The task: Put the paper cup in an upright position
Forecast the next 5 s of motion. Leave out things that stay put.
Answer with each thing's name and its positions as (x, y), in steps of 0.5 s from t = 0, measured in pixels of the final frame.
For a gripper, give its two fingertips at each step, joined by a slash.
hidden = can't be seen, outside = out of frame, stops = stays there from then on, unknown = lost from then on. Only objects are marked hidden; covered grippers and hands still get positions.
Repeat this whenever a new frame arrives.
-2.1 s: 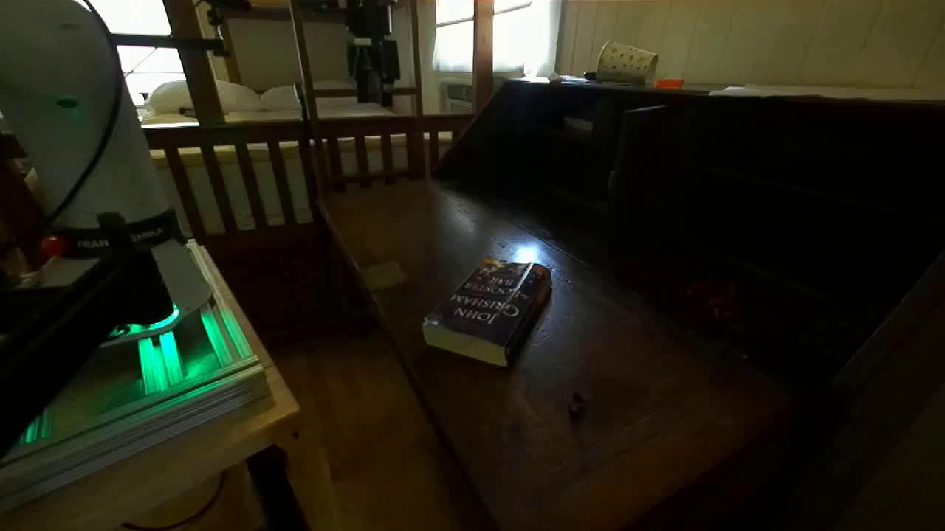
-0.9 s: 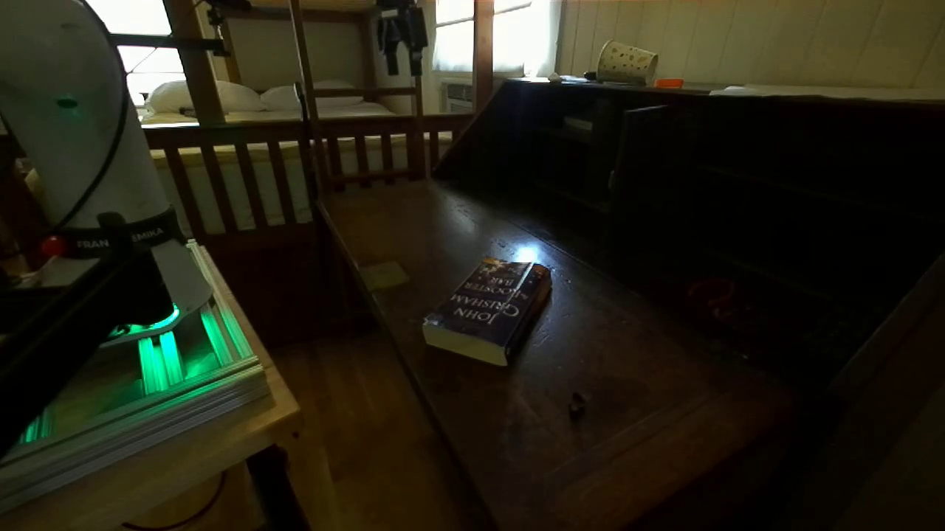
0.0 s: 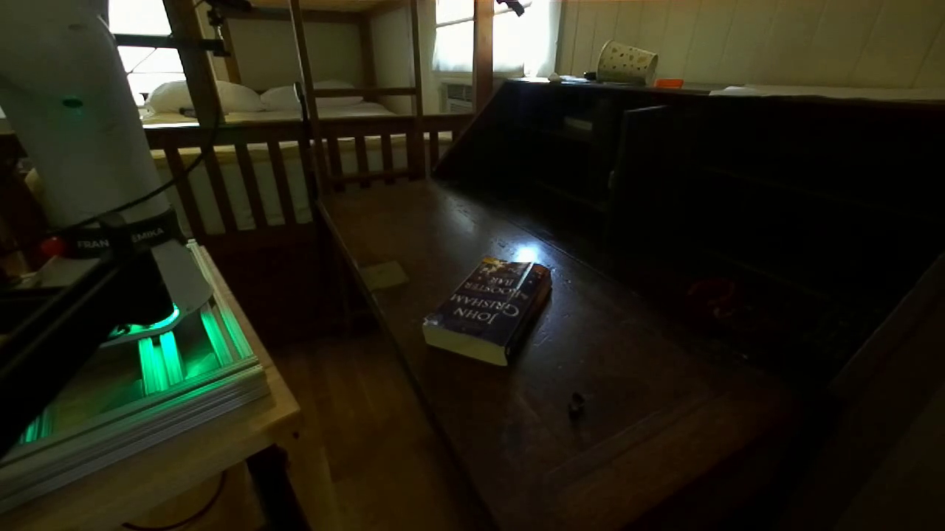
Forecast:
patterned paper cup: (628, 63) (628, 63) (628, 63) (628, 63) (629, 60) (633, 46) (638, 33) (636, 16) (615, 0) (584, 4) (565, 27)
gripper: outside/(524, 12) outside/(547, 20) outside/(554, 20) (597, 15)/(578, 34) (614, 18)/(598, 41) (628, 26)/(616, 46) (634, 31)/(630, 38) outside outside outside (571, 0)/(570, 0)

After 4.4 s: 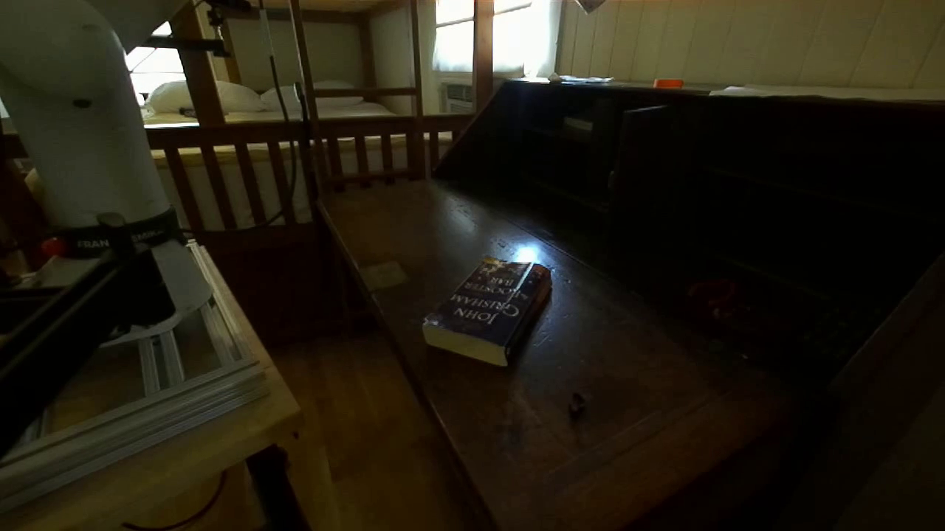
patterned paper cup: (588, 0) (569, 22) (550, 44) (550, 56) (550, 58) (553, 57) (576, 45) (590, 42) (593, 47) (598, 52) (605, 51)
gripper: outside outside (554, 32)/(554, 32) (554, 46)/(554, 46) (553, 47)/(553, 47) (559, 45)/(559, 45) (576, 40)/(576, 40) (602, 6)/(602, 6) (597, 26)/(597, 26) (597, 42)/(598, 42) (606, 40)/(606, 39)

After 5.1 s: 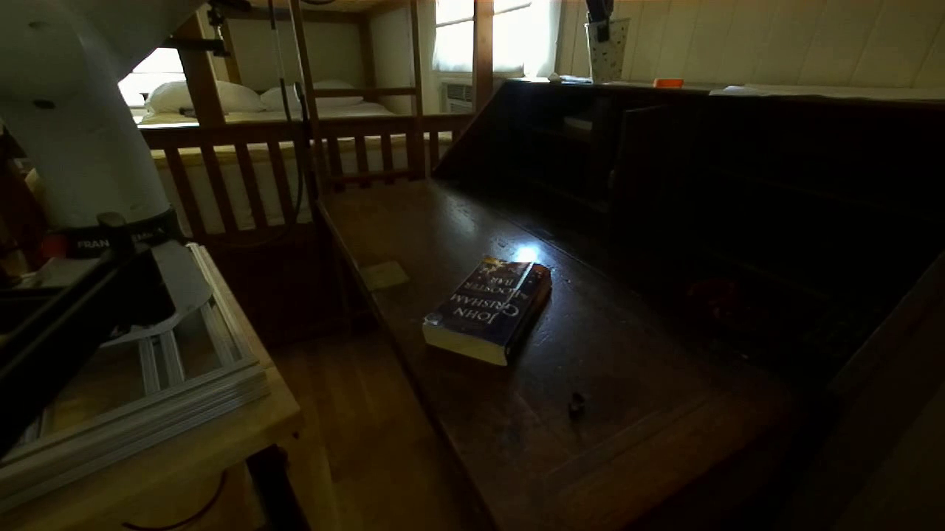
gripper: (606, 40)/(606, 40) (601, 42)/(604, 40) (600, 39)/(608, 31) (603, 33)/(612, 23) (603, 36)/(612, 25) (601, 46)/(611, 36) (604, 53)/(609, 47) (603, 49)/(603, 49) (602, 46)/(602, 46) (588, 48)/(602, 42) (593, 35)/(617, 19)

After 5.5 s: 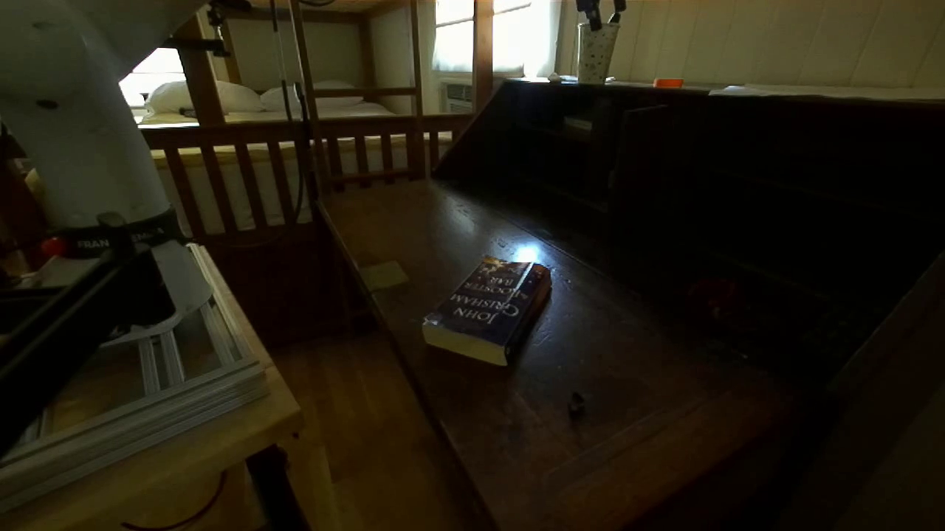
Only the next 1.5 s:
gripper: (599, 28)/(622, 10) outside outside outside

